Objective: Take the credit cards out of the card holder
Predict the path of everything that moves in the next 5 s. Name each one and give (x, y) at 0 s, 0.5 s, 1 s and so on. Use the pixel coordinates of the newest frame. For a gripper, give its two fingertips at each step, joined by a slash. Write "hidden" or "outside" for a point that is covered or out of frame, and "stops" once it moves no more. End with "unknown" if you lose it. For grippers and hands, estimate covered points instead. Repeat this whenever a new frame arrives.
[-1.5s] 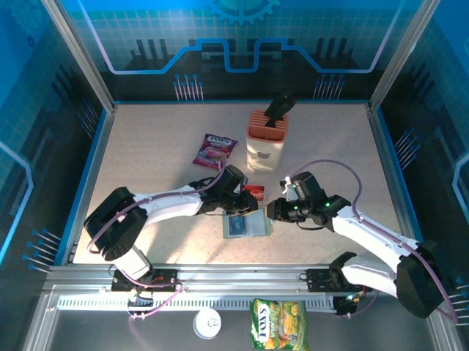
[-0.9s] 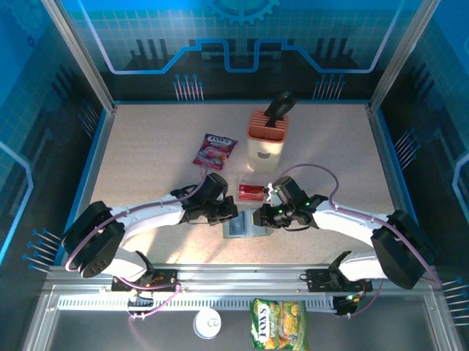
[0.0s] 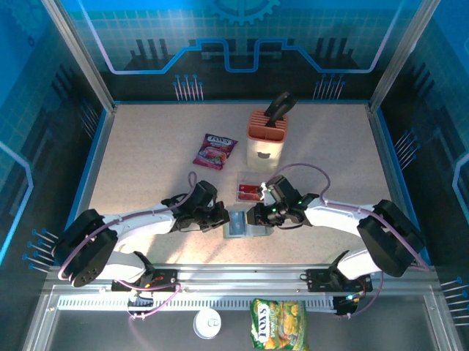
robot's right gripper: (247, 221)/(252, 222) (244, 219)/(248, 220) (243, 220)/(247, 220) (243, 220)/(247, 220) (240, 218)/(244, 219) (239, 220)/(243, 221) (238, 220)/(242, 221) (240, 221)/(245, 221) (241, 221)/(245, 221) stops

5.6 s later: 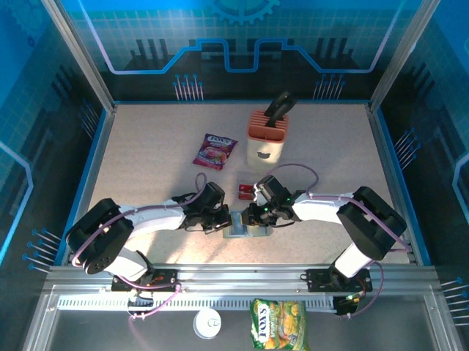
blue credit card: (237, 224) (237, 224) (237, 224) (237, 224) (240, 223) (244, 223) (248, 221) (251, 216) (256, 211) (264, 210) (262, 196)
robot's right gripper: (243, 222)/(247, 223) (243, 223)/(247, 223) (244, 222)/(248, 223) (242, 223)/(246, 224) (244, 223)/(245, 224) (248, 223)/(248, 223) (254, 222)/(254, 222) (257, 216)/(257, 216) (259, 208)/(259, 208) (269, 208)/(269, 208) (266, 194)/(266, 194)

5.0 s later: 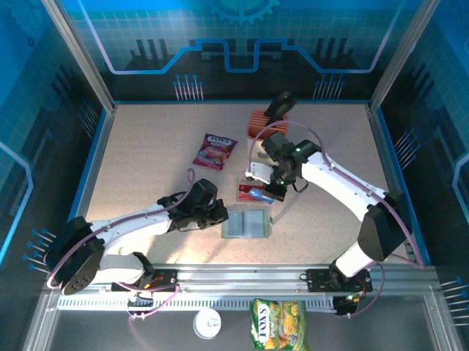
blue credit card: (262, 196) (255, 179) stops
robot's right gripper: (266, 194)/(266, 194) (259, 177)/(259, 177) (255, 170)/(255, 170) (255, 175)/(255, 175) (256, 181)/(257, 176) (252, 170)/(252, 165) (250, 177)/(250, 177) (250, 170)/(250, 170) stops

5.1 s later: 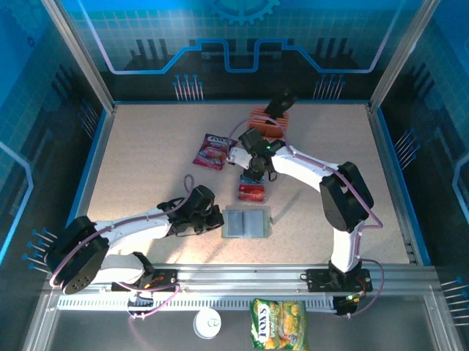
robot's left gripper: (221, 222)/(221, 222) (222, 222)/(222, 222) (222, 225)/(222, 225) (222, 227)/(222, 227) (222, 228)/(222, 228) (222, 228)/(222, 228) (222, 228)/(222, 228) (226, 224)/(228, 223) (231, 226)/(235, 224) (233, 225)/(236, 224) (234, 223)/(239, 220)
robot's right gripper: (251, 171)/(251, 171) (248, 177)/(248, 177) (247, 218)/(248, 218) (236, 228)/(242, 228) (233, 226)/(239, 227) (236, 227)/(242, 228) (240, 228)/(245, 228) stops

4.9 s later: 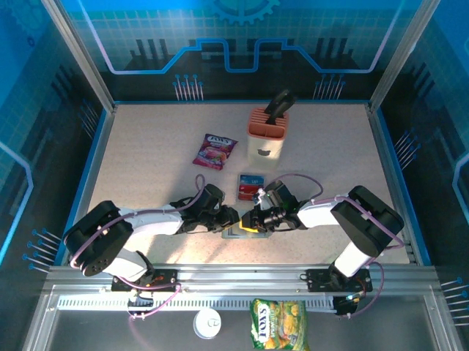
robot's left gripper: (234, 223)/(238, 221) (235, 222)/(238, 220) (235, 221)/(238, 219) (241, 214)/(246, 212) (252, 220)/(258, 217) (253, 217)/(259, 214) (227, 220)/(233, 217) (224, 224)/(226, 223) stops
robot's right gripper: (241, 226)/(244, 228) (241, 226)/(245, 228) (243, 217)/(247, 218) (254, 212)/(259, 213) (265, 211)/(270, 212) (266, 216)/(272, 218) (253, 216)/(258, 217) (242, 219)/(247, 220) (240, 222)/(245, 223) stops

